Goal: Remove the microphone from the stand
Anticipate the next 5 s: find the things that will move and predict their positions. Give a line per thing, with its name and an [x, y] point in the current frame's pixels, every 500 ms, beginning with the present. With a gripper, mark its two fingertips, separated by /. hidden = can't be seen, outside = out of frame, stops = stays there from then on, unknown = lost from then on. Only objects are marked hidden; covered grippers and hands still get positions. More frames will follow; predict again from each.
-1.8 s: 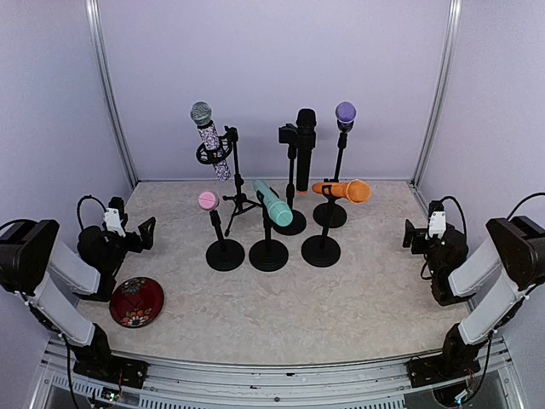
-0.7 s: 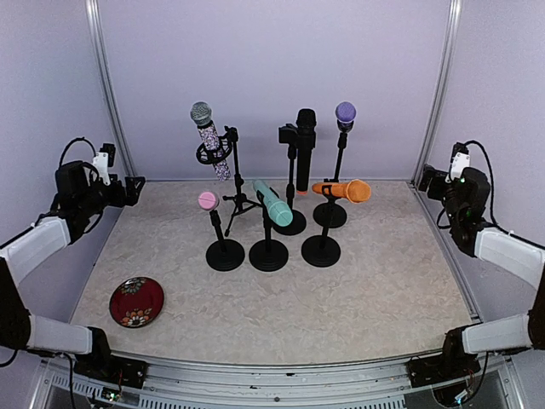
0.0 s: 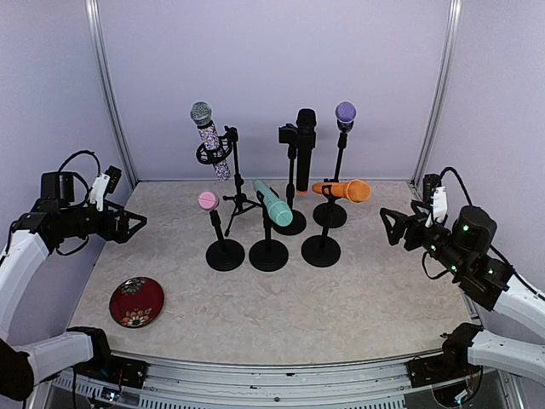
orange microphone: [343, 190] [343, 190] [343, 190] [345, 191] [336, 212] [330, 236] [264, 245] [206, 231] [189, 222] stops
black round-base microphone stand: [323, 234] [323, 234] [323, 234] [325, 239] [311, 264] [302, 289] [267, 301] [213, 282] [198, 272] [196, 270] [195, 268]
robot's left gripper: [123, 209]/[145, 220] [135, 208]/[155, 219] [143, 191]/[163, 203] [150, 187]/[169, 201] [151, 201]/[169, 217] [150, 206]/[167, 223] [150, 208]/[166, 225] [151, 217]/[164, 234] [158, 230]/[167, 243] [179, 227]/[185, 236] [186, 235]/[188, 238]
robot's right gripper: [381, 211]/[411, 203] [349, 211]/[381, 197] [333, 189]/[360, 179] [341, 187]/[355, 181] [336, 204]/[350, 195] [327, 238]/[340, 225] [260, 247]/[273, 232] [194, 229]/[209, 214] [173, 213]/[191, 202] [168, 210]/[186, 200] [179, 221]/[196, 211]

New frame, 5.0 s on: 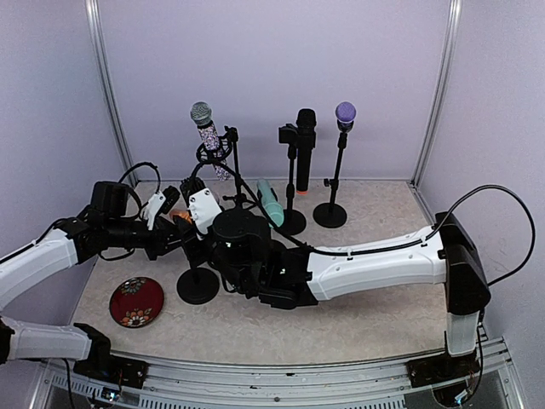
orange microphone: [192, 222] [202, 228] [214, 228] [199, 229] [170, 237] [150, 237] [142, 229] [130, 227] [138, 234] [138, 239] [130, 241]
black round-base microphone stand: [195, 268] [200, 268] [200, 266] [198, 265] [198, 265] [198, 265] [198, 265] [198, 265] [198, 265] [198, 265] [216, 273]
robot's left gripper: [185, 234]/[188, 237] [193, 236]/[195, 240] [190, 236]/[193, 240] [168, 223]/[180, 251] [143, 223]/[144, 263] [149, 241]/[148, 258] [137, 230]/[139, 243] [124, 233]/[130, 240] [131, 238]/[138, 244] [132, 243]/[139, 249] [119, 247]/[128, 256]
robot's right gripper: [178, 219]/[195, 210] [188, 232]/[205, 219] [205, 233]/[224, 218] [194, 239]/[212, 223] [163, 235]/[178, 221] [141, 236]/[154, 222] [166, 248]/[194, 220] [188, 262]/[211, 241] [186, 242]/[206, 228] [183, 242]/[195, 233] [192, 248]/[199, 243]

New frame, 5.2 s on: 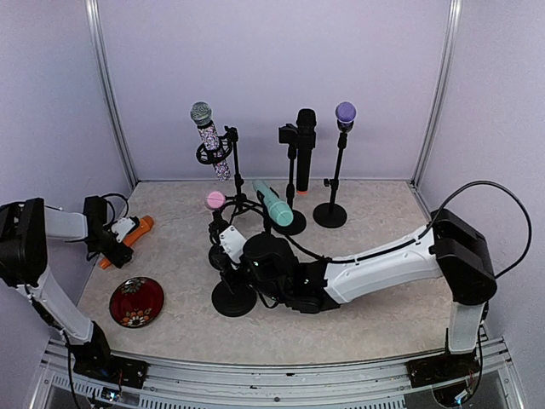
orange microphone: [127, 241] [117, 236] [110, 234] [107, 235] stops
black round-base microphone stand: [231, 279] [287, 287] [354, 254] [368, 237] [381, 222] stops
robot's left gripper: [113, 244]/[129, 259] [109, 218]/[130, 236] [117, 219]/[137, 239] [133, 221]/[152, 243] [146, 223]/[163, 246] [150, 220]/[167, 242] [155, 220]/[171, 242] [160, 221]/[174, 242] [160, 221]/[175, 241] [162, 219]/[177, 239] [185, 224]/[196, 237]
robot's right gripper: [214, 257]/[221, 251] [278, 256]/[285, 250] [364, 206]/[372, 204] [384, 181]/[391, 181] [378, 174]/[411, 170] [378, 134]/[415, 130] [313, 233]/[344, 214] [241, 211]/[283, 181] [199, 223]/[232, 195] [199, 207]/[214, 194] [199, 205]/[214, 194]

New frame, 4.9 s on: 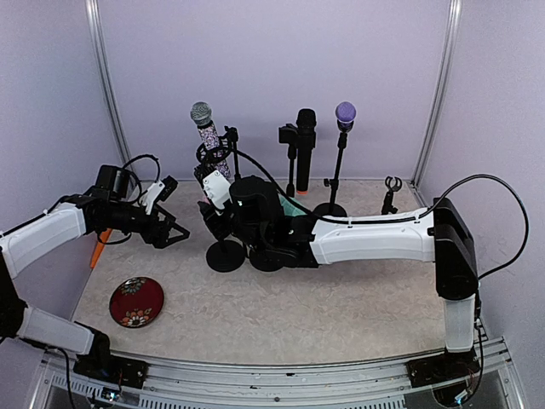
pink microphone: [213, 200] [201, 205] [194, 211] [198, 218] [204, 222] [211, 222] [215, 223] [222, 215] [223, 207] [195, 214] [164, 246]
black round-base microphone stand: [224, 242] [207, 250] [196, 256] [199, 259] [205, 259] [207, 258] [207, 258] [204, 254] stops
robot's left gripper: [175, 221]/[188, 235] [191, 228]/[201, 237] [190, 231]/[193, 234] [193, 232]/[196, 236] [203, 232]/[205, 237] [207, 231]/[210, 236] [209, 232]/[211, 237] [204, 229]/[207, 233] [191, 222]/[204, 242] [147, 216]/[152, 250] [161, 242]/[158, 266]
robot's right gripper: [200, 205]/[215, 194] [185, 211]/[201, 201] [182, 215]/[198, 206] [189, 226]/[205, 214] [197, 237]/[213, 223] [205, 242]/[221, 226] [209, 248]/[225, 231] [209, 250]/[227, 231] [219, 219]/[243, 201] [193, 214]/[210, 201] [164, 249]/[177, 237]

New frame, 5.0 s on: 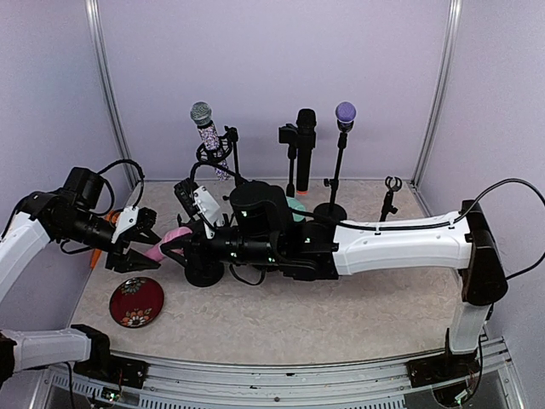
pink microphone: [162, 249] [160, 249] [124, 243] [109, 262] [102, 261] [98, 257] [97, 258] [93, 259] stops
black round-base microphone stand: [381, 222] [381, 222] [381, 222] [381, 222] [381, 222] [381, 222] [381, 222] [381, 222] [381, 222] [388, 216] [395, 208]
black round-base microphone stand: [201, 255] [201, 255] [201, 255] [201, 255] [201, 255] [202, 255] [214, 255] [276, 269] [340, 251] [360, 234] [371, 222]
robot's left gripper: [161, 243]/[158, 266] [158, 252]/[157, 264] [115, 243]/[120, 251] [102, 263]/[109, 270] [93, 244]/[113, 266] [104, 226]/[125, 248] [122, 225]/[142, 248] [121, 219]/[141, 242] [120, 217]/[140, 240] stops
robot's right gripper: [164, 248]/[176, 236] [159, 245]/[182, 226] [176, 223]/[210, 201] [167, 224]/[201, 201] [176, 227]/[203, 208] [181, 226]/[192, 218] [197, 235]/[208, 226] [264, 253]/[275, 243] [339, 222]/[350, 216] [363, 201]/[373, 199] [367, 191]/[385, 187]

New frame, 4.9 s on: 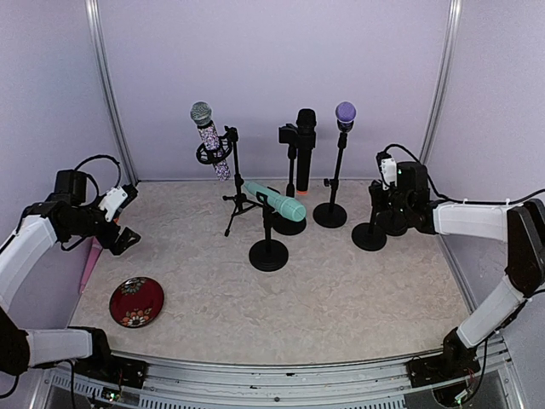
mint green microphone: [277, 201] [277, 201] [277, 201] [276, 201] [274, 200] [274, 200] [257, 202] [211, 207] [181, 210] [185, 212] [200, 217]
black round-base microphone stand: [268, 239] [268, 239] [268, 239] [268, 239] [267, 239] [267, 239] [252, 242] [214, 250] [188, 254] [189, 254] [193, 255]
robot's left gripper: [119, 215]/[139, 239] [113, 203]/[134, 227] [118, 201]/[137, 227] [119, 204]/[138, 231] [125, 213]/[142, 241] [132, 212]/[150, 240] [135, 212]/[152, 240] [143, 209]/[160, 233] [164, 217]/[177, 233] [180, 222]/[183, 226] [191, 226]/[194, 231]
robot's right gripper: [371, 189]/[383, 186] [355, 166]/[387, 158] [305, 220]/[337, 196] [269, 226]/[301, 204] [266, 207]/[280, 199] [262, 211]/[282, 200] [263, 209]/[277, 200] [198, 217]/[213, 207] [173, 218]/[187, 208] [176, 220]/[191, 210] [194, 227]/[209, 218]

